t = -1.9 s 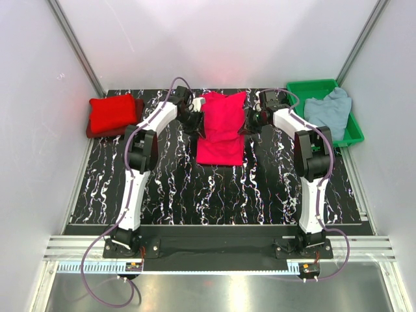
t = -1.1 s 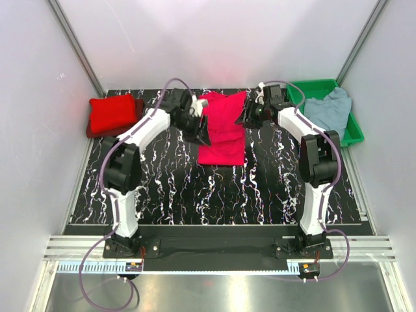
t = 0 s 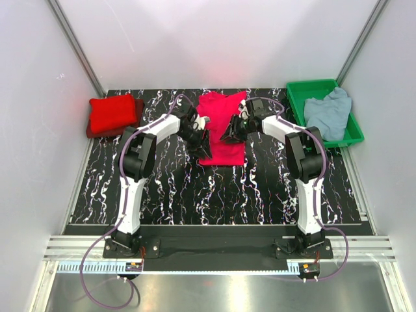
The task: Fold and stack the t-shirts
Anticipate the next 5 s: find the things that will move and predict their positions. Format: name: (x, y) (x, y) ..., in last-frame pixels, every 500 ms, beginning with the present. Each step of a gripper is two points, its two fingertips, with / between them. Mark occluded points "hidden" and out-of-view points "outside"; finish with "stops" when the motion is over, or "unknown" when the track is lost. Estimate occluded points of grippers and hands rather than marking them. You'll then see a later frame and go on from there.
pink t-shirt: (222, 128) (222, 128) (221, 128) (221, 128) (221, 128) (221, 128) (221, 128) (222, 131) (223, 138) (225, 144) (225, 145)
robot's left gripper: (205, 160)/(212, 159) (207, 161)/(213, 160) (205, 160)/(214, 160) (191, 157)/(204, 156) (194, 165)/(205, 162) (198, 165)/(207, 162) (200, 165)/(206, 163) (203, 167)/(203, 167) (201, 160)/(201, 160) (200, 163)/(200, 163) (204, 140)/(204, 140)
robot's right gripper: (221, 140)/(226, 143) (219, 136)/(224, 139) (225, 115)/(231, 118) (248, 139)/(257, 144) (245, 155)/(252, 161) (243, 154)/(248, 159) (240, 159)/(242, 160) (242, 160)/(242, 160) (246, 160)/(246, 160) (249, 157)/(249, 157) (245, 136)/(245, 136)

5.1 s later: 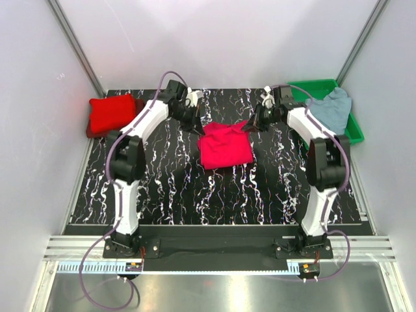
pink t-shirt: (226, 145) (226, 140) (226, 140) (226, 140) (228, 141) (225, 140) (193, 132) (160, 125) (140, 115) (135, 105) (130, 103)
robot's left gripper: (204, 136)/(204, 136) (192, 125)/(203, 127) (186, 129)/(202, 129) (191, 145)/(206, 142) (204, 143)/(213, 139) (212, 144)/(212, 144) (180, 128)/(180, 128) (143, 123)/(144, 123) (130, 103)/(131, 103) (125, 99)/(125, 99) (117, 96)/(117, 96)
robot's right gripper: (243, 130)/(243, 130) (237, 121)/(247, 126) (239, 110)/(248, 114) (231, 126)/(240, 131) (227, 132)/(237, 137) (227, 133)/(237, 138) (245, 116)/(255, 122) (247, 119)/(257, 125) (248, 122)/(258, 127) stops

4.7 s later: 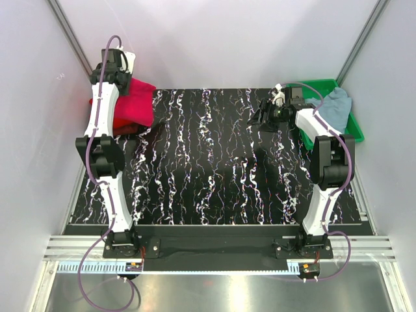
pink t-shirt: (132, 102) (127, 103) (124, 100) (122, 98) (120, 94) (118, 95) (116, 103) (113, 105) stops
robot's left gripper: (121, 94)/(121, 94) (113, 96)/(114, 96) (106, 92)/(106, 92) (103, 92)/(103, 92) (107, 82)/(108, 82) (105, 83)/(105, 83) (102, 104)/(102, 104) (87, 96)/(99, 99) (99, 90)/(120, 93) (150, 93)/(170, 95) (157, 124)/(178, 129)
robot's right gripper: (248, 123)/(258, 129) (249, 125)/(259, 130) (249, 125)/(259, 131) (250, 126)/(260, 132) (250, 125)/(260, 131) (250, 128)/(260, 133) (253, 133)/(264, 138) (255, 138)/(266, 144) (257, 137)/(268, 143) (289, 117)/(303, 124) (313, 105)/(335, 112)

